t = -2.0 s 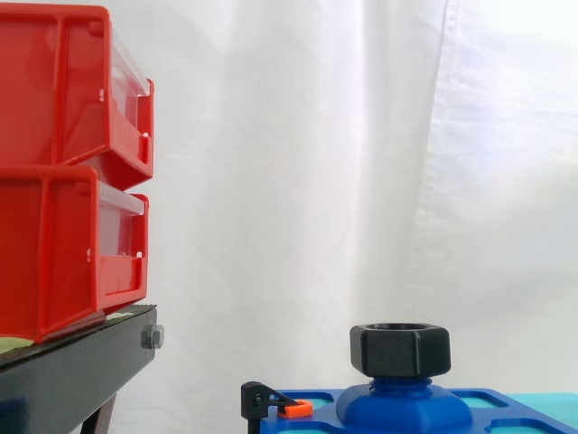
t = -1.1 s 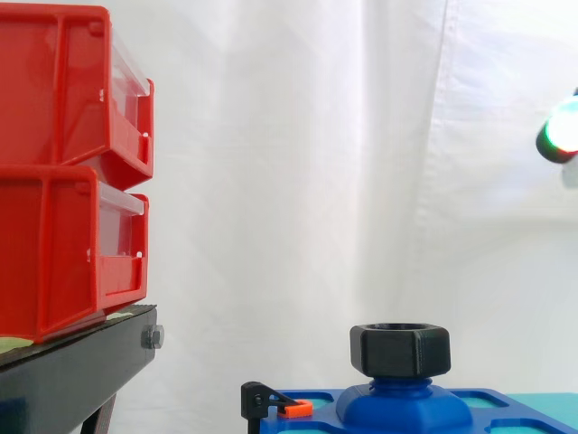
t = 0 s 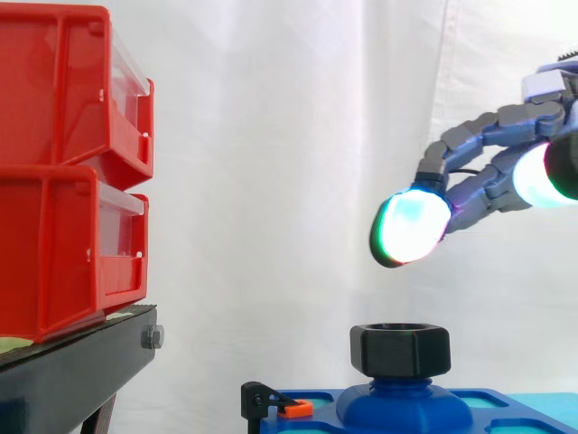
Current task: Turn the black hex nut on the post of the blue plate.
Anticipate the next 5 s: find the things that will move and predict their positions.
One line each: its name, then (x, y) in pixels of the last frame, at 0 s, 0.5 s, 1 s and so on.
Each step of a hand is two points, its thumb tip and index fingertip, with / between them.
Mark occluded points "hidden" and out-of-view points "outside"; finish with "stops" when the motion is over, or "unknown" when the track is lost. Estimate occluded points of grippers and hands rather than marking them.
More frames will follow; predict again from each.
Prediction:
robot hand with glowing fingertips: (518, 180)/(392, 259) (501, 164)/(373, 242) (457, 200)/(334, 268) (435, 214)/(320, 280) (429, 213)/(322, 282) (425, 216)/(312, 282) (422, 220)/(298, 281) (417, 223)/(287, 286) (403, 246)/(272, 309) (400, 269)/(275, 327) (405, 274)/(290, 335)

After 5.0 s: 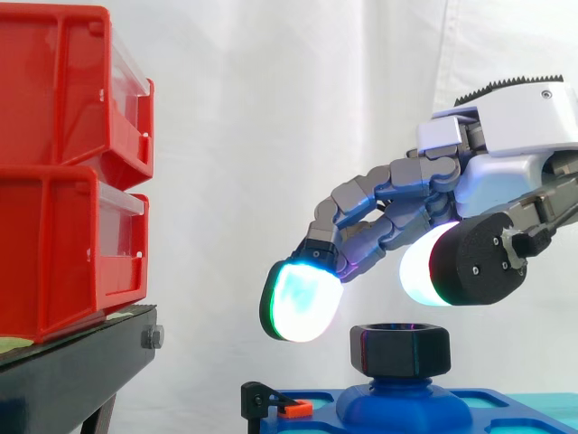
robot hand with glowing fingertips: (405, 274)/(290, 335) (416, 289)/(315, 364) (417, 287)/(317, 359) (415, 249)/(318, 326) (413, 211)/(319, 293) (403, 149)/(304, 272) (407, 137)/(296, 290) (433, 229)/(303, 319) (451, 301)/(313, 339) (453, 304)/(319, 341) (454, 295)/(327, 334)

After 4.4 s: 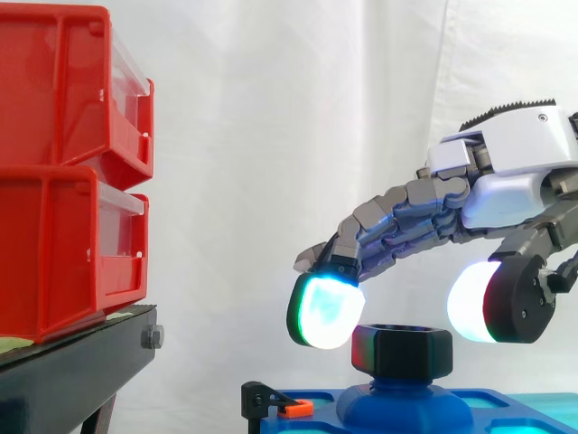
robot hand with glowing fingertips: (452, 306)/(317, 343) (454, 297)/(325, 335) (455, 288)/(333, 328) (448, 260)/(329, 303) (434, 268)/(310, 315) (431, 279)/(303, 330) (442, 294)/(312, 350) (450, 297)/(322, 352) (458, 299)/(332, 349) (457, 281)/(331, 334) (444, 234)/(313, 297)

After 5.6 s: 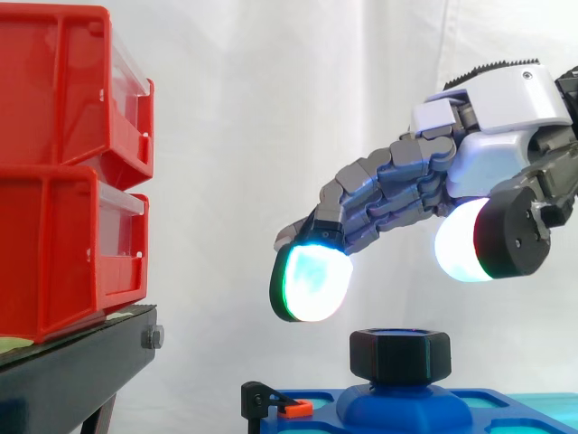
robot hand with glowing fingertips: (440, 248)/(301, 316) (451, 266)/(313, 332) (461, 285)/(325, 348) (462, 285)/(329, 344) (469, 287)/(341, 345) (454, 253)/(326, 314) (449, 237)/(315, 301) (460, 247)/(313, 318) (469, 264)/(317, 335) (473, 278)/(322, 346) (472, 283)/(327, 349)

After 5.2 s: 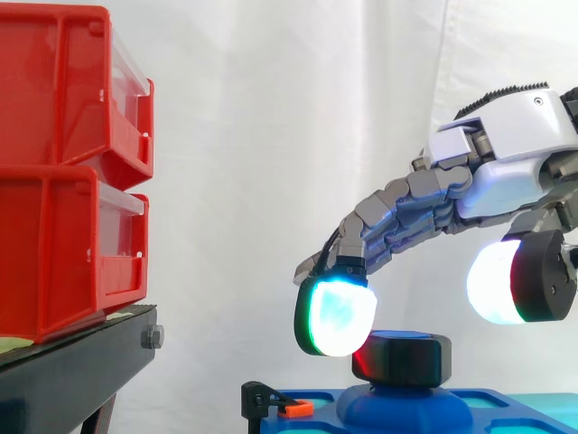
robot hand with glowing fingertips: (471, 287)/(330, 351) (469, 286)/(330, 344) (464, 272)/(330, 330) (459, 258)/(331, 315) (450, 230)/(320, 288) (437, 244)/(302, 305) (438, 269)/(301, 330) (447, 282)/(311, 342) (457, 296)/(322, 355) (466, 287)/(331, 343) (467, 267)/(334, 326)

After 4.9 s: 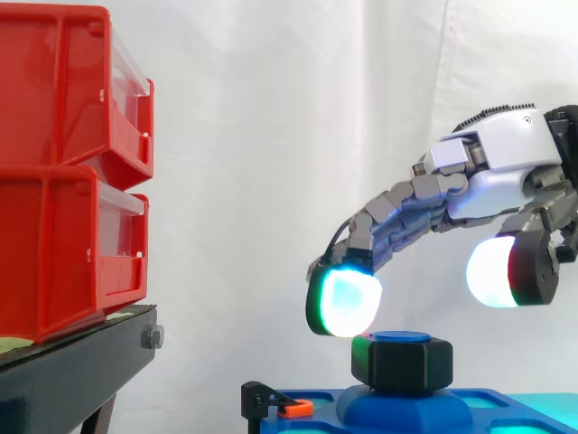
robot hand with glowing fingertips: (471, 274)/(339, 332) (453, 239)/(317, 302) (440, 250)/(303, 327) (444, 264)/(307, 340) (452, 279)/(316, 351) (461, 294)/(324, 362) (452, 268)/(334, 342) (434, 239)/(315, 315) (422, 232)/(292, 314) (422, 250)/(284, 333) (420, 263)/(281, 344)

